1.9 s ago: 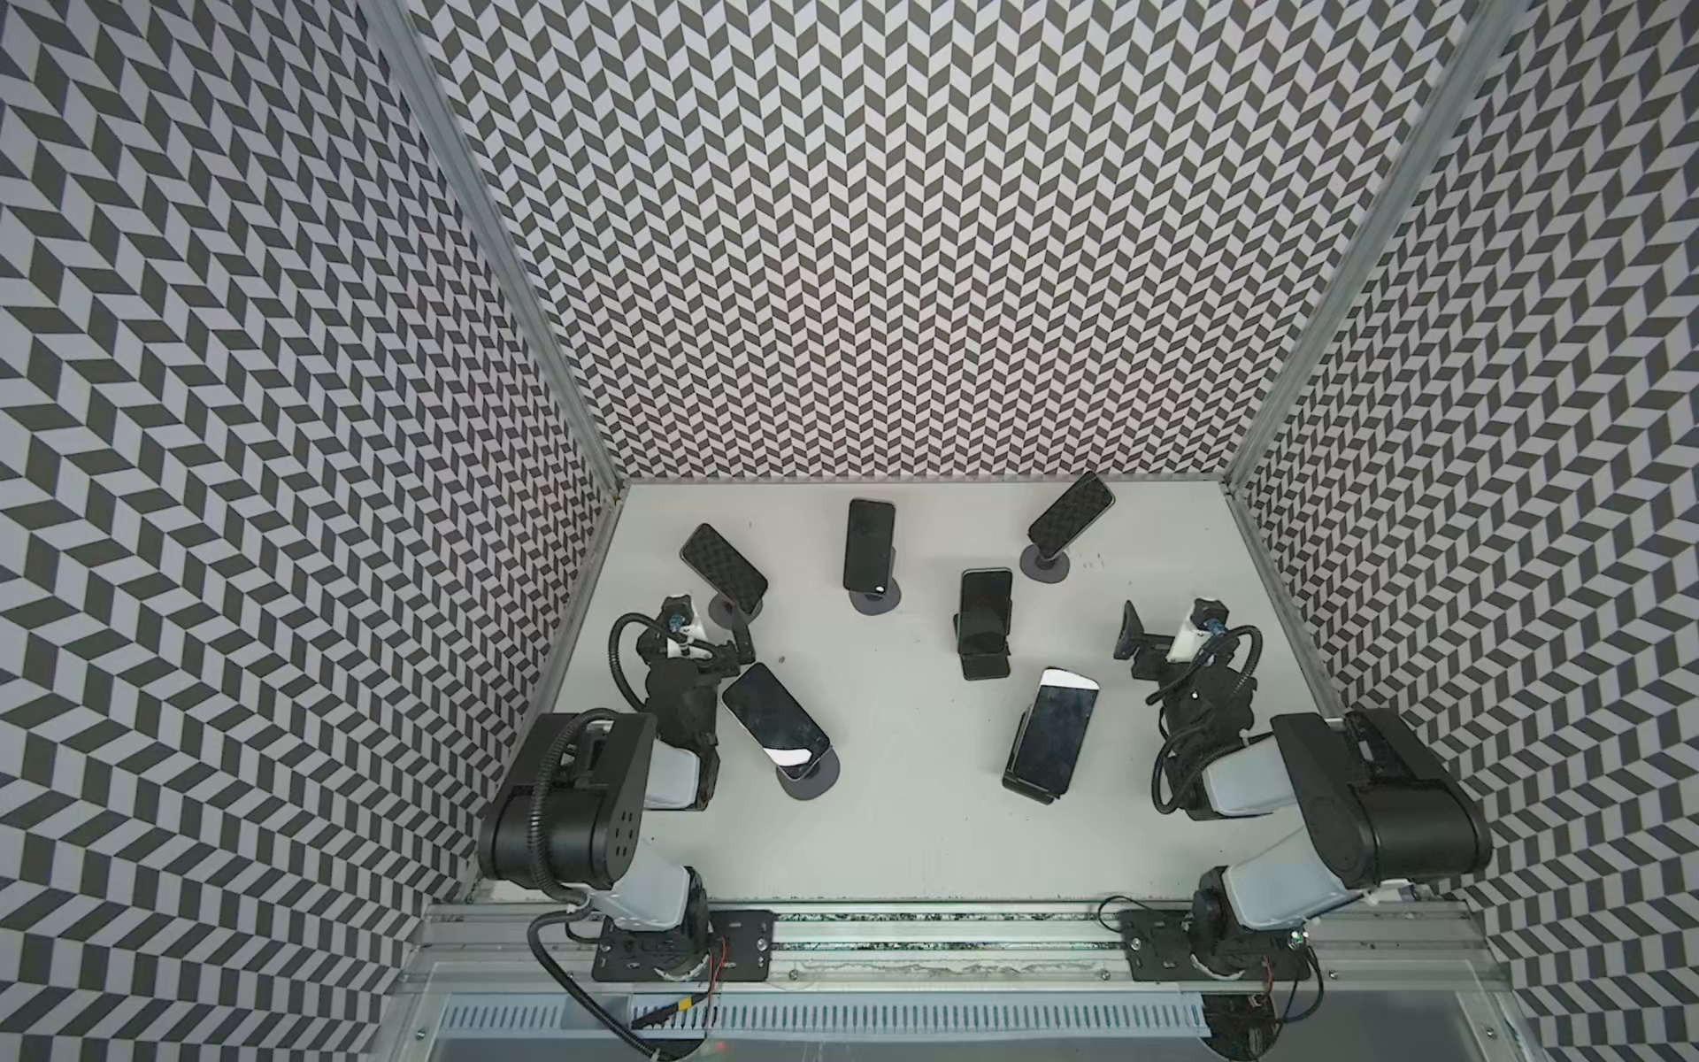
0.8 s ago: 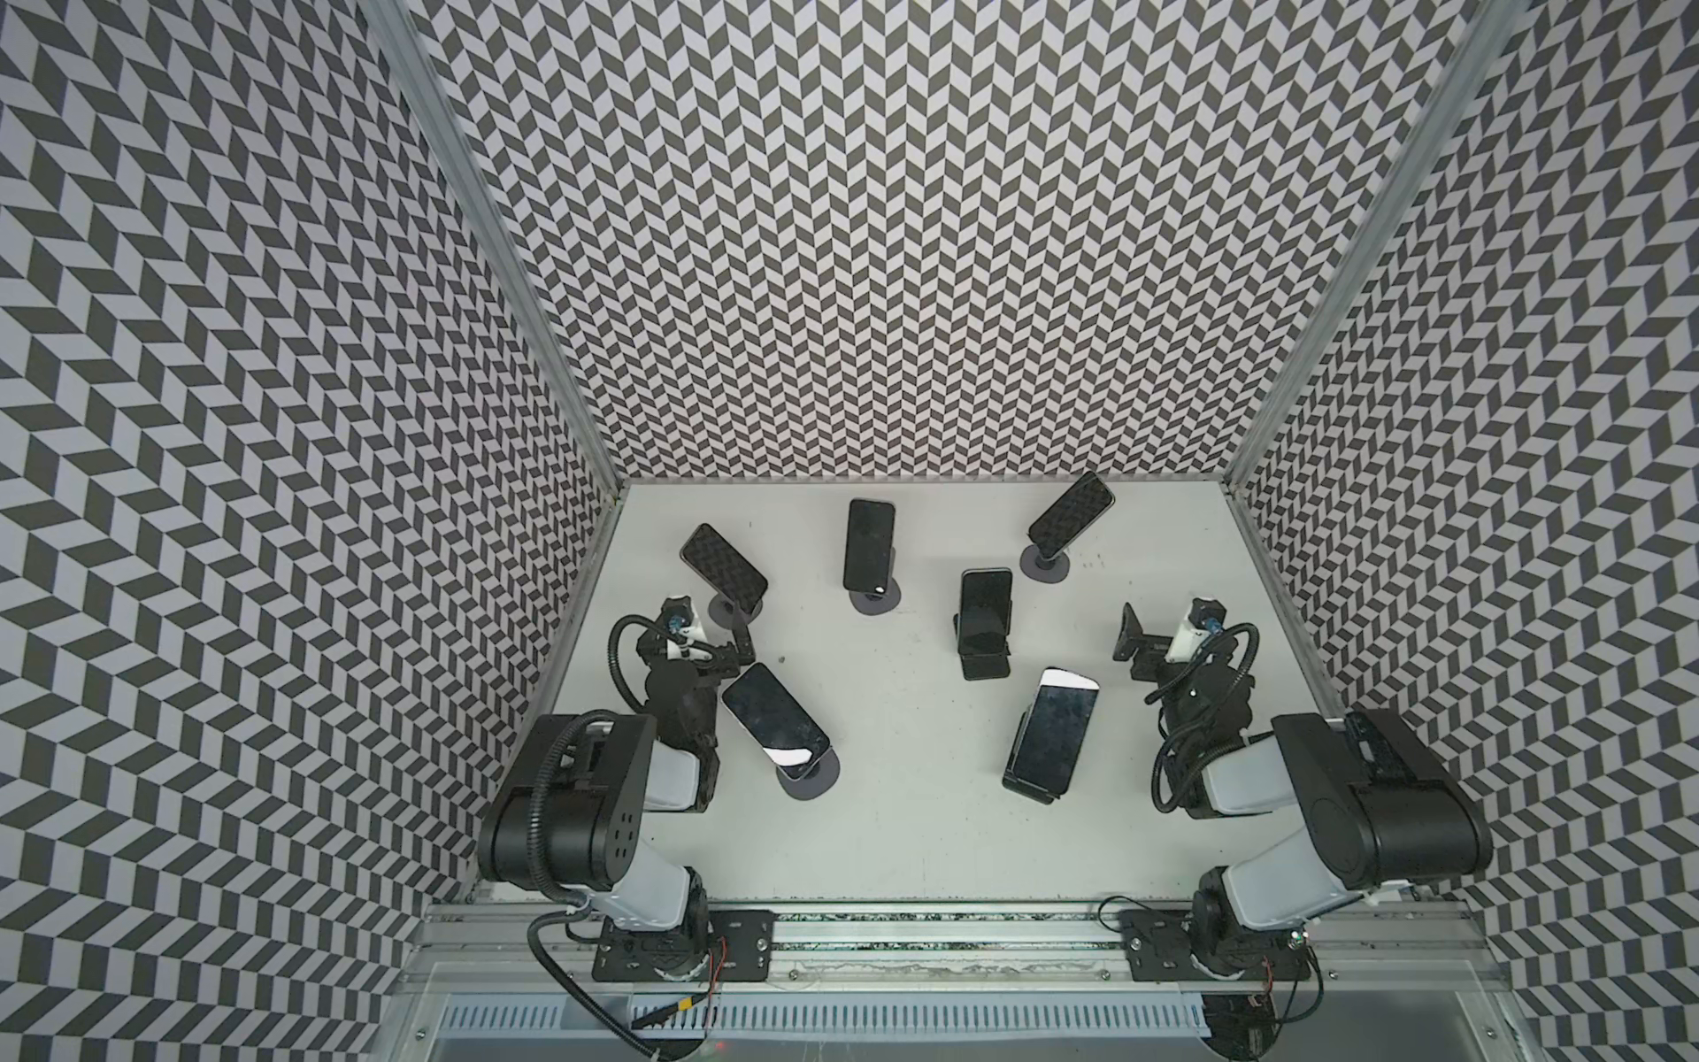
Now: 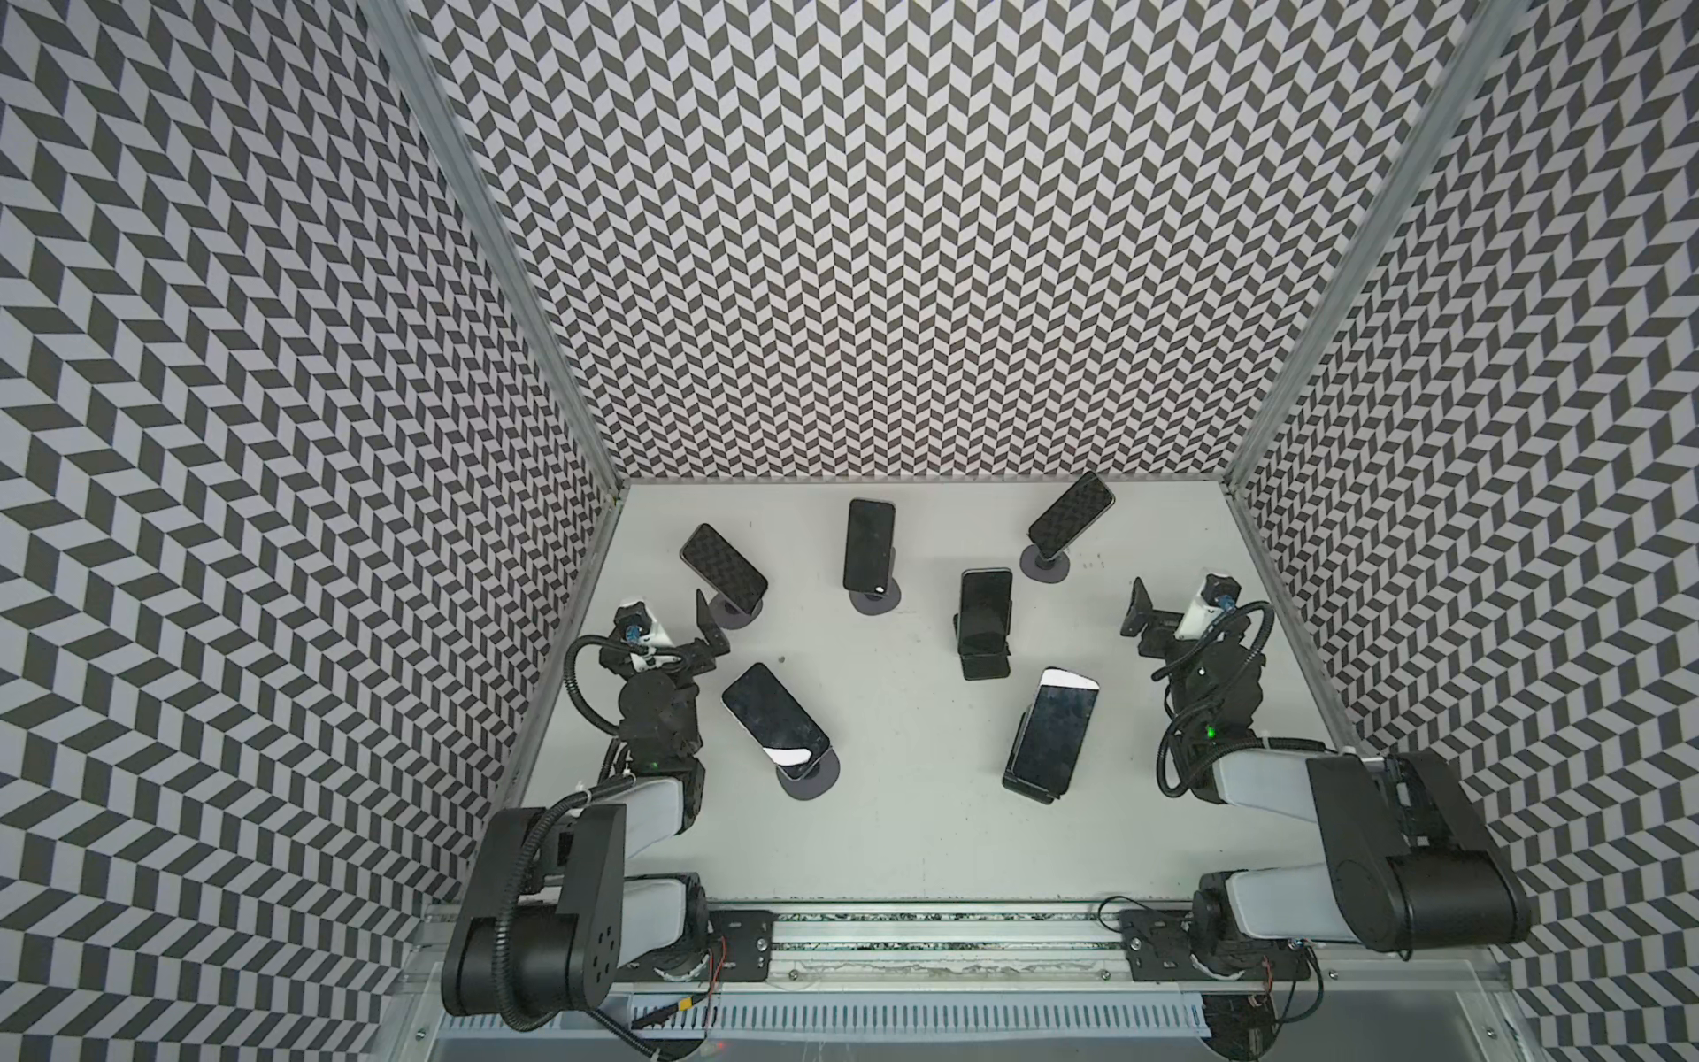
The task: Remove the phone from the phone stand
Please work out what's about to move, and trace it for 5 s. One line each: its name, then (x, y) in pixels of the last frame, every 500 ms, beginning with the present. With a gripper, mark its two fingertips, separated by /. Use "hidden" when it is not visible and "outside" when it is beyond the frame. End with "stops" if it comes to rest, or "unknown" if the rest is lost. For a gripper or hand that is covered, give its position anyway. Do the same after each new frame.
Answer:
robot's left gripper: (629, 614)/(699, 593) (604, 587)/(675, 559) (588, 527)/(658, 499) (647, 475)/(716, 464) (676, 519)/(735, 504) (730, 606)/(784, 584) (768, 704)/(835, 667) (751, 739)/(814, 689) (740, 744)/(801, 693) stops
robot's right gripper: (1139, 581)/(1210, 591) (1143, 545)/(1215, 554) (1134, 482)/(1200, 489) (1063, 453)/(1119, 452) (934, 519)/(981, 497) (904, 604)/(955, 576) (929, 636)/(981, 611) (936, 648)/(987, 622) (945, 650)/(996, 621) stops

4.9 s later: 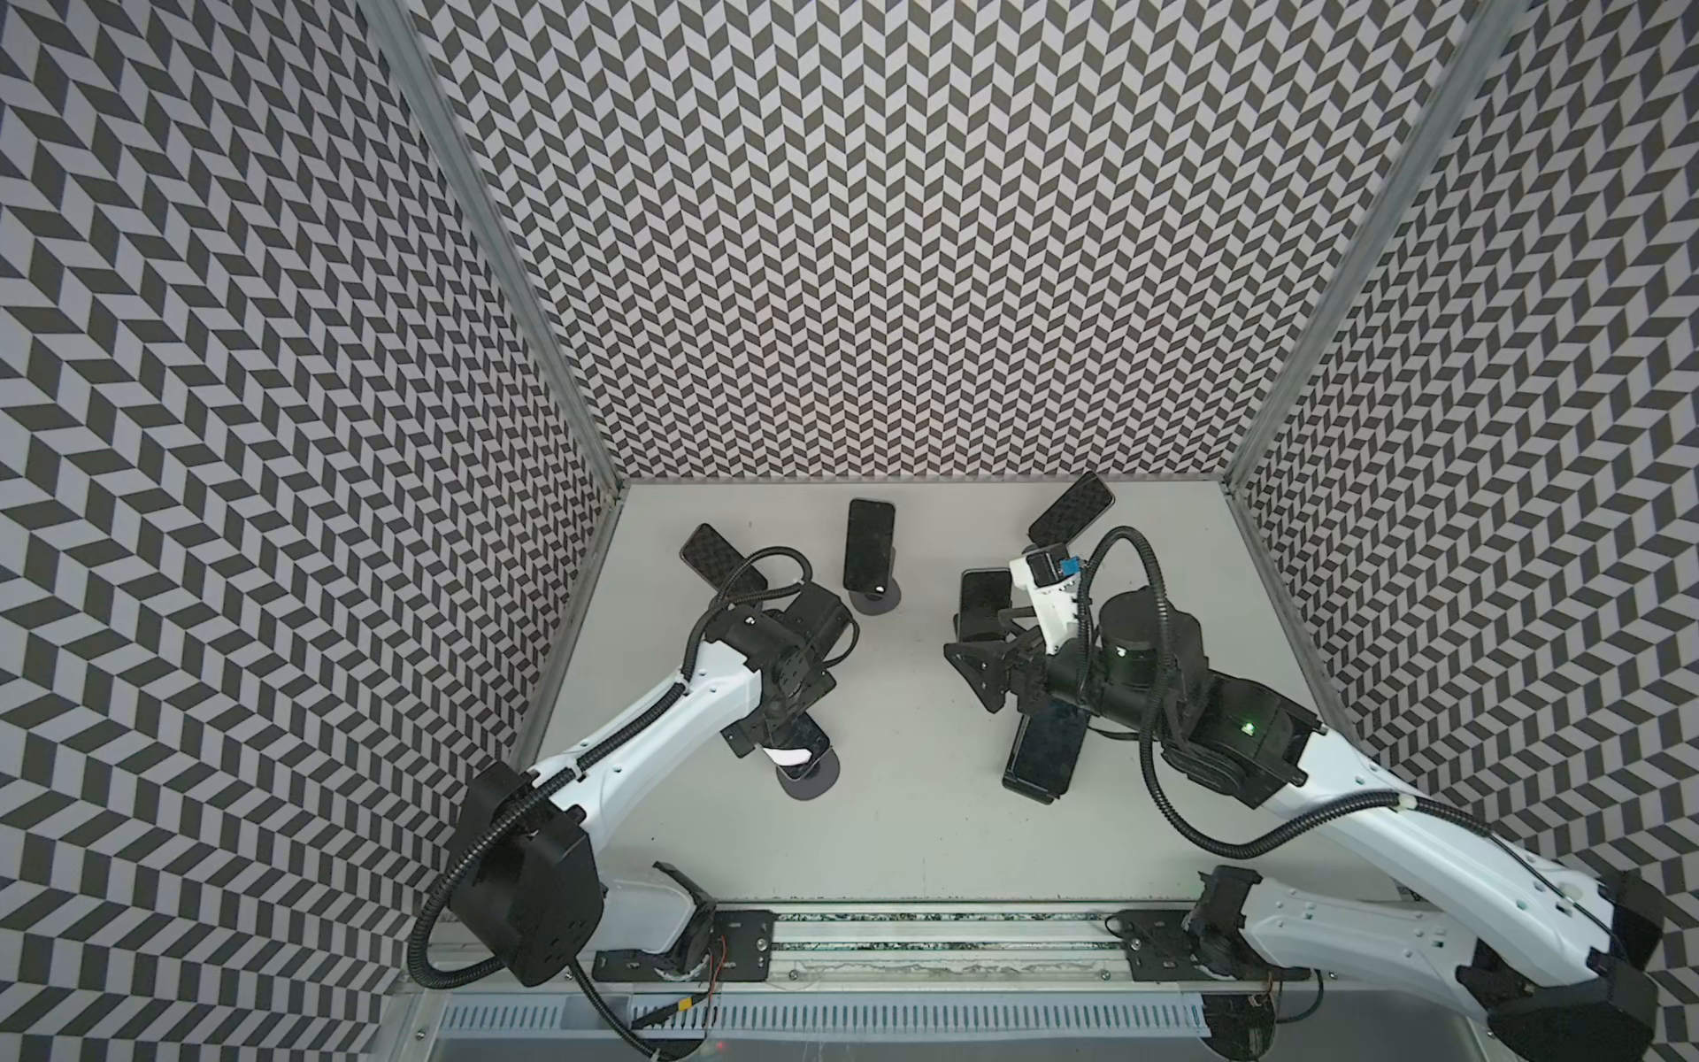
black phone: (775, 717) (775, 717) (775, 717) (775, 717) (774, 714) (773, 712) (775, 704) (783, 698) (806, 694) (835, 701) (855, 708)
robot's left gripper: (742, 732)/(801, 689) (737, 729)/(791, 688) (740, 726)/(789, 690) (738, 723)/(782, 689) (739, 717)/(782, 683) (738, 714)/(781, 680) (742, 705)/(786, 672) (746, 697)/(792, 666) (770, 677)/(819, 650) (801, 691)/(852, 669) (821, 695)/(871, 676)
robot's right gripper: (947, 648)/(998, 618) (957, 650)/(1009, 620) (965, 646)/(1017, 617) (966, 647)/(1018, 618) (966, 647)/(1018, 619) (963, 647)/(1013, 618) (960, 649)/(1009, 620) (960, 649)/(1009, 620) (966, 648)/(1014, 619) (987, 642)/(1036, 614) (1012, 643)/(1064, 618)

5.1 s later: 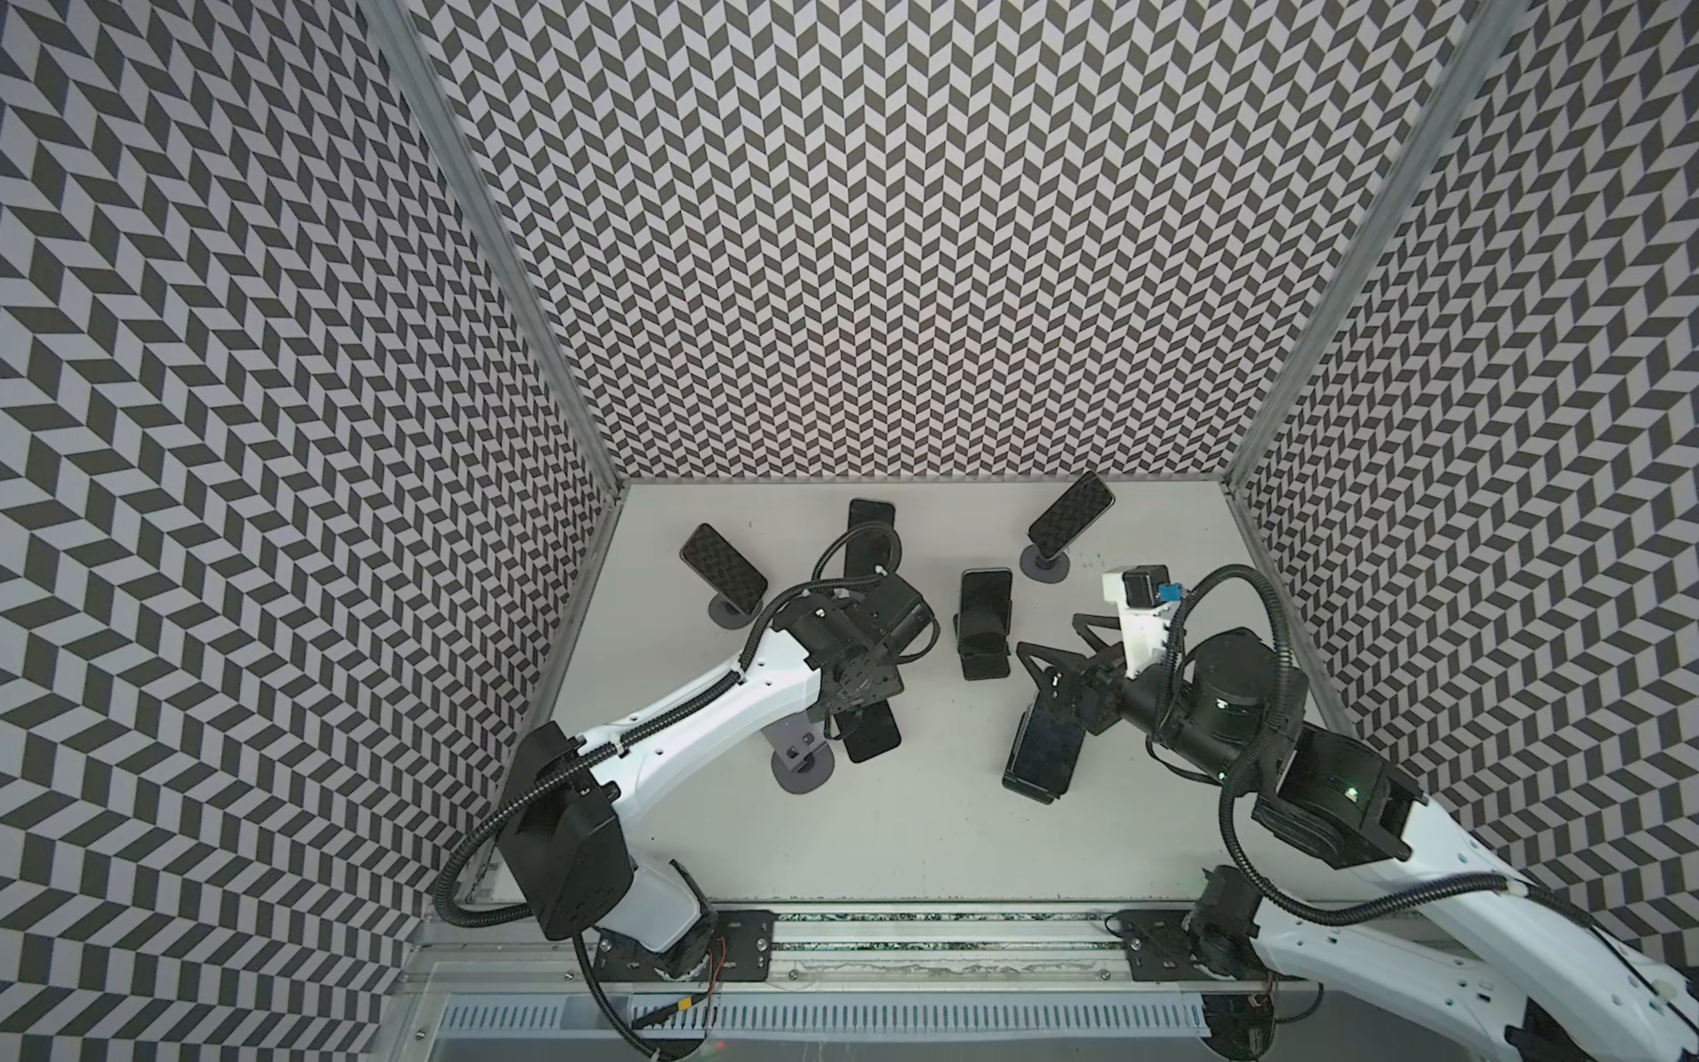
black phone: (860, 709) (881, 714) (892, 722) (892, 736) stops
robot's left gripper: (826, 695)/(877, 678) (850, 698)/(899, 686) (864, 706)/(913, 698) (865, 727)/(913, 720) stops
robot's right gripper: (1019, 646)/(1071, 621) (1024, 652)/(1076, 628) (1026, 650)/(1079, 626) (1026, 652)/(1079, 628) (1024, 659)/(1075, 634) (1020, 667)/(1070, 640) (1019, 677)/(1067, 649) stops

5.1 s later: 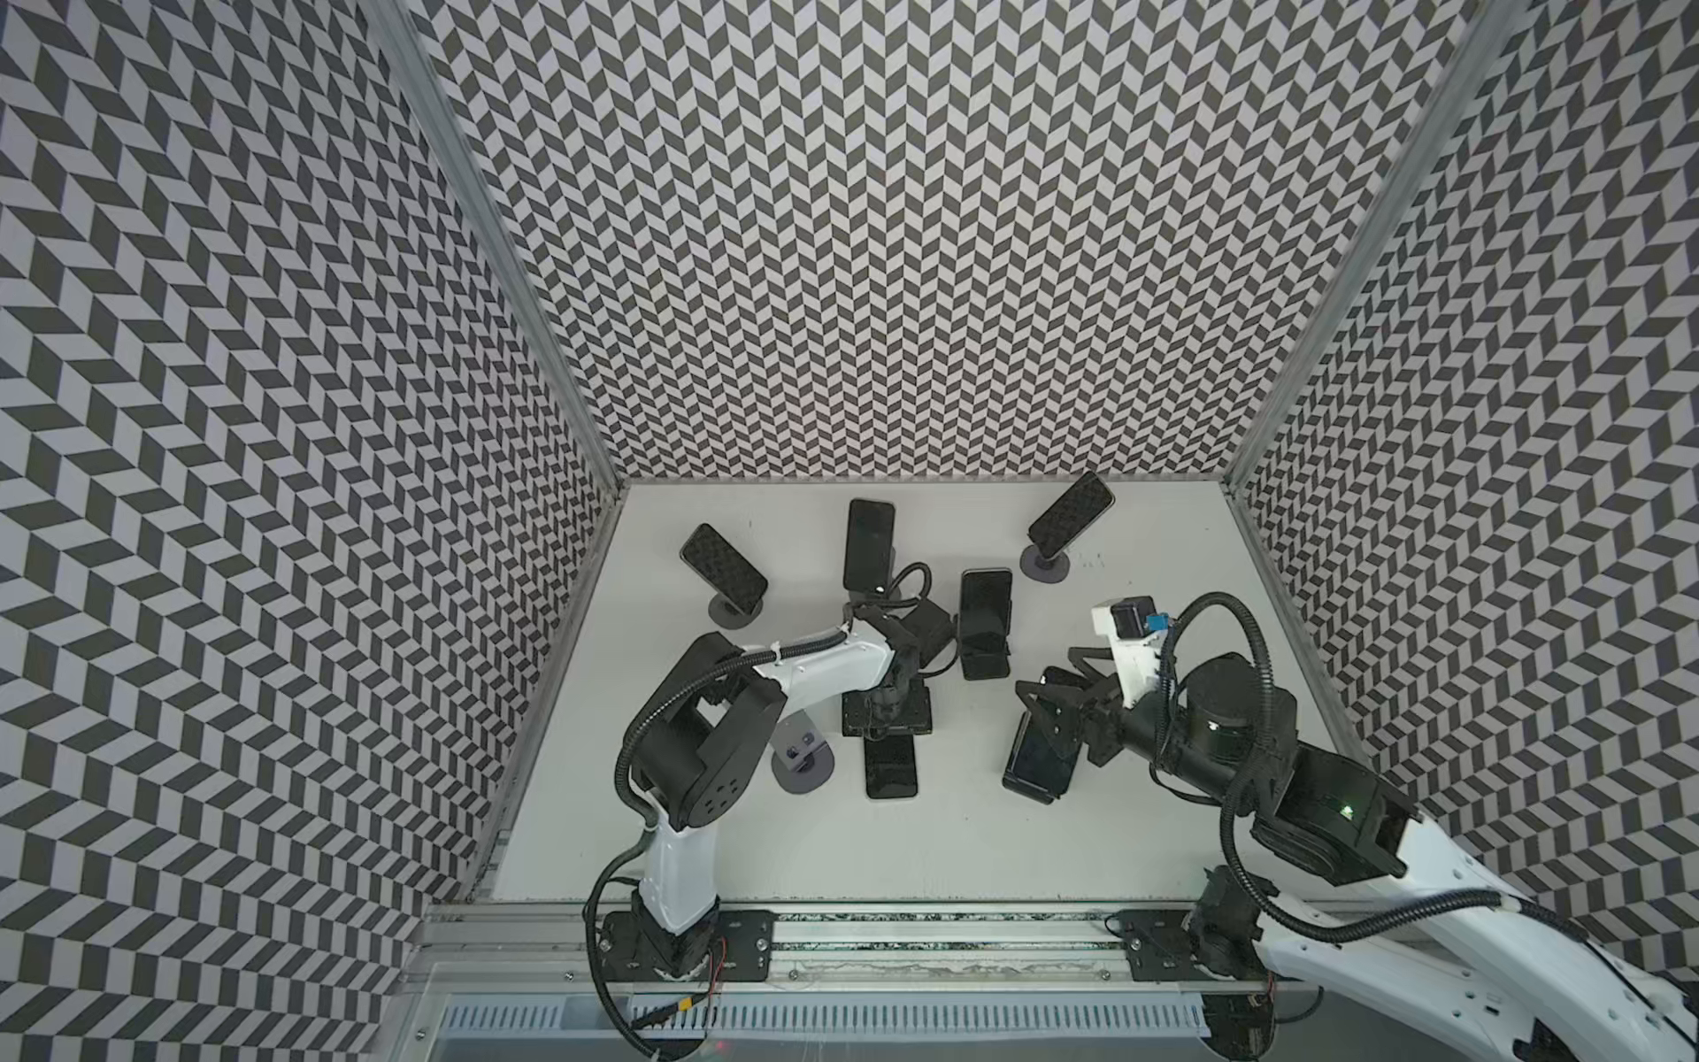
robot's left gripper: (863, 731)/(913, 730) (861, 732)/(914, 730) (861, 731)/(915, 730) (873, 704)/(930, 702) (871, 627)/(933, 629) (871, 610)/(928, 636) (882, 619)/(930, 668) (905, 658)/(938, 726) (921, 679)/(943, 755) (940, 688)/(958, 765) (954, 697)/(969, 775)
robot's right gripper: (1018, 685)/(1067, 655) (1020, 688)/(1070, 658) (1020, 688)/(1070, 658) (1018, 661)/(1077, 641) (1013, 633)/(1072, 628) (997, 638)/(1051, 640) (993, 650)/(1044, 657) (988, 666)/(1041, 676) (997, 676)/(1051, 688) (1018, 700)/(1073, 717) (1030, 711)/(1088, 732)

